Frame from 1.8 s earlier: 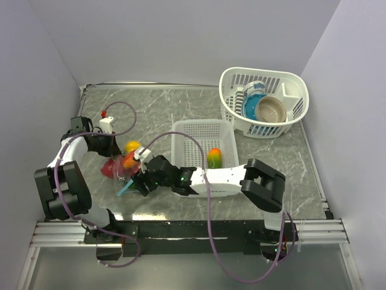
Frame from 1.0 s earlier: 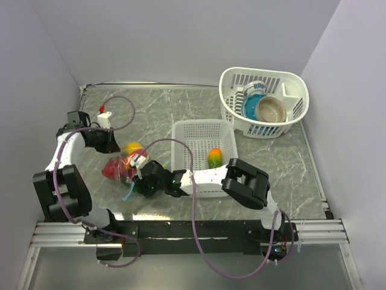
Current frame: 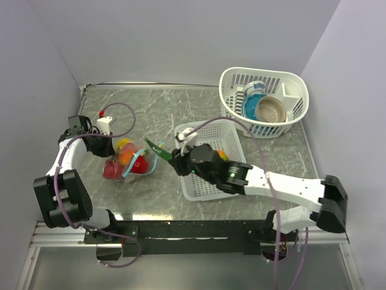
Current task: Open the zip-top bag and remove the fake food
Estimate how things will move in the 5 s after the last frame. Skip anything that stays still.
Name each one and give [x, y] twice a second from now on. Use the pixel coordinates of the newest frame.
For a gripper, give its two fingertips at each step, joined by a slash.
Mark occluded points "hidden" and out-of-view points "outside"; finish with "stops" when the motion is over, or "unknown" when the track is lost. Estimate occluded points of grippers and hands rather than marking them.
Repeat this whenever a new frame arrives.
clear zip-top bag with blue seal: [129, 162] [130, 162] [131, 164] [131, 164] [131, 164] [130, 164] [128, 168] stops
green chili pepper: [159, 150] [190, 138] [198, 148] [198, 158] stops
round red fruit: [139, 165] [138, 167] [137, 170] [136, 172] [135, 172] [135, 172] [129, 174] hidden [144, 155] [175, 151] [194, 148]
watermelon slice: [131, 152] [138, 154] [141, 156] [141, 157] [141, 157] [140, 157] [138, 159] [138, 160] [139, 164] [141, 165] [142, 165]
red-orange mango: [127, 155] [130, 155] [134, 156] [136, 158] [136, 158] [135, 158] [131, 163] [130, 166] [133, 171] stops
robot's left gripper: [115, 153]/[115, 153] [114, 152]/[114, 152] [119, 150]/[119, 150] [119, 151]/[119, 151] [119, 153]/[119, 153] [119, 153]/[119, 153] [119, 157]/[119, 157] [123, 159]/[123, 159] [122, 156]/[122, 156] stops
robot's right gripper: [169, 161]/[175, 157] [193, 150]/[199, 148] [173, 161]/[187, 152] [155, 189]/[163, 179] [143, 185]/[153, 173] [147, 177]/[151, 172] [132, 185]/[144, 172] [125, 183]/[137, 171] [135, 175]/[148, 162] [186, 138]/[203, 134] [183, 138]/[203, 132]

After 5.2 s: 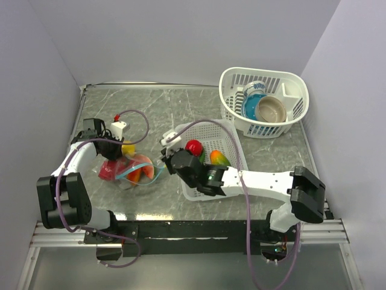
watermelon slice: [142, 165] [138, 165] [135, 164] [133, 164] [137, 164] [152, 165] [187, 150] [212, 153] stops
robot's right gripper: [165, 154]/[165, 154] [144, 177]/[146, 175] [138, 173]/[154, 164] [144, 179]/[159, 170] [149, 176]/[158, 171] [161, 170]/[169, 165] [197, 159]/[205, 157] [205, 153]/[226, 152] [161, 168]/[169, 162] [138, 182]/[154, 169] [127, 180]/[143, 168]

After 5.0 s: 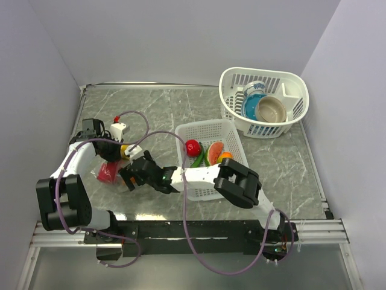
clear zip-top bag with blue seal: [122, 167] [116, 167] [122, 169] [126, 171] stops
green chili pepper: [199, 156] [200, 156] [199, 156] [198, 157] [198, 158] [198, 158] [198, 158] [197, 153] [194, 147] [190, 142] [189, 139]
round red fruit: [192, 148] [192, 148] [192, 148] [192, 148] [192, 148] [192, 148] [192, 148] [190, 142] [187, 136] [183, 130] [182, 128]
watermelon slice: [213, 154] [214, 154] [214, 154] [213, 155] [214, 156] [213, 156] [213, 156] [212, 150] [209, 145] [205, 140] [204, 138]
red-orange mango: [133, 179] [125, 176] [139, 185] [148, 189] [178, 207] [191, 206] [189, 206] hidden hidden [171, 195] [163, 195]
green-orange mango: [224, 163] [225, 163] [224, 163] [224, 164] [224, 165] [224, 165] [224, 165] [222, 159] [218, 153] [214, 147] [212, 145]
shallow white perforated basket: [213, 159] [213, 159] [213, 159] [213, 159] [213, 159] [213, 159] [213, 159] [210, 153] [206, 146] [203, 139] [201, 137]
robot's right gripper: [127, 179]/[143, 167] [117, 175]/[133, 162] [133, 180]/[150, 168] [140, 184]/[156, 172] [149, 191]/[163, 176] [170, 198]/[182, 178] [189, 217]/[200, 199] [194, 226]/[205, 208] [186, 206]/[199, 189] [175, 205]/[186, 188] [159, 199]/[171, 183]

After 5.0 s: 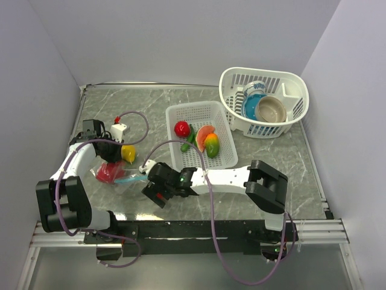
clear zip-top bag with blue seal: [127, 172] [126, 172] [125, 172] [125, 172] [127, 170] [131, 163] [134, 161] [142, 166] [138, 168] [134, 172] [133, 172]
red-orange mango: [162, 195] [159, 197] [162, 199] [163, 198] hidden [158, 174] [187, 124] [193, 144] [194, 157] stops
red bell pepper: [110, 172] [110, 172] [110, 173] [110, 174] [113, 171] [122, 165] [123, 162] [137, 167] [141, 173] [136, 174] [134, 175]
yellow pear: [128, 153] [128, 154] [128, 154] [128, 155] [129, 152] [132, 145] [133, 143] [140, 145] [133, 152] [129, 153] [129, 153]
robot's left gripper: [121, 159]/[121, 159] [121, 159]/[121, 159] [121, 159]/[121, 159] [121, 160]/[121, 160] [121, 156]/[121, 156] [120, 155]/[120, 155] [121, 141]/[121, 141] [128, 146]/[128, 146] [123, 156]/[123, 156] [121, 161]/[121, 161] [121, 161]/[121, 161]
robot's right gripper: [158, 200]/[170, 183] [155, 196]/[166, 178] [157, 203]/[160, 182] [158, 203]/[161, 183] [161, 201]/[163, 188] [156, 189]/[161, 177] [188, 121]/[201, 117] [192, 129]/[211, 125] [166, 152]/[185, 142] [159, 178]/[172, 169] [155, 186]/[166, 176]

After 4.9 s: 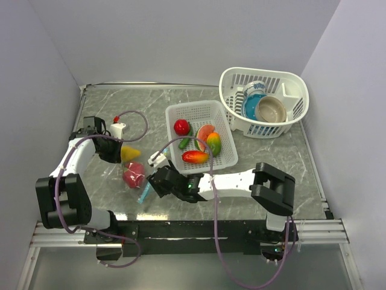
clear zip-top bag with blue seal: [133, 172] [131, 172] [130, 172] [130, 172] [132, 172] [134, 175] [135, 177] [137, 177] stops
red bell pepper: [134, 175] [132, 175] [130, 176] [130, 176] [130, 175] [134, 178] [133, 180] [135, 180] [132, 180] [136, 183] [136, 183]
yellow pear: [129, 153] [129, 153] [129, 153] [128, 153] [129, 153] [136, 155] [141, 155] [145, 156] [150, 158] [146, 160] [146, 160]
robot's left gripper: [121, 161]/[121, 161] [121, 161]/[121, 161] [121, 162]/[121, 162] [121, 162]/[121, 162] [121, 165]/[121, 165] [128, 168]/[128, 168] [130, 169]/[130, 169] [133, 171]/[133, 171] stops
robot's right gripper: [156, 186]/[167, 176] [140, 189]/[154, 176] [132, 187]/[146, 172] [133, 186]/[146, 171] [142, 193]/[154, 178] [137, 191]/[150, 176] [134, 192]/[148, 177] [136, 193]/[150, 179] [144, 188]/[144, 188] [147, 173]/[147, 173] [149, 178]/[149, 178]

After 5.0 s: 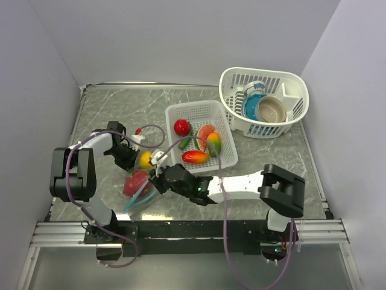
clear zip-top bag with blue seal: [138, 180] [138, 178] [139, 175] [137, 173] [137, 169] [138, 169] [141, 171] [139, 168] [137, 168] [138, 170] [139, 171]
red bell pepper: [136, 183] [136, 182] [130, 178] [127, 175] [125, 173] [125, 173] [132, 179] [139, 172] [154, 153] [186, 133] [197, 140]
yellow pear: [146, 159] [149, 158] [151, 157] [151, 155] [153, 156] [153, 157] [150, 157] [139, 152] [134, 151] [134, 153] [141, 152]
robot's left gripper: [133, 172]/[133, 172] [136, 159]/[136, 159] [139, 168]/[139, 168] [145, 166]/[145, 166] [149, 168]/[149, 168] [149, 168]/[149, 168] [147, 170]/[147, 170] [134, 165]/[134, 165] [128, 165]/[128, 165] [127, 167]/[127, 167] [130, 146]/[130, 146]
robot's right gripper: [149, 179]/[149, 178] [144, 187]/[150, 180] [140, 187]/[153, 174] [137, 184]/[150, 170] [136, 185]/[145, 172] [138, 174]/[139, 173] [151, 181]/[152, 178] [153, 180]/[155, 178] [169, 151]/[171, 149] [201, 131]/[205, 130] [189, 134]/[210, 128]

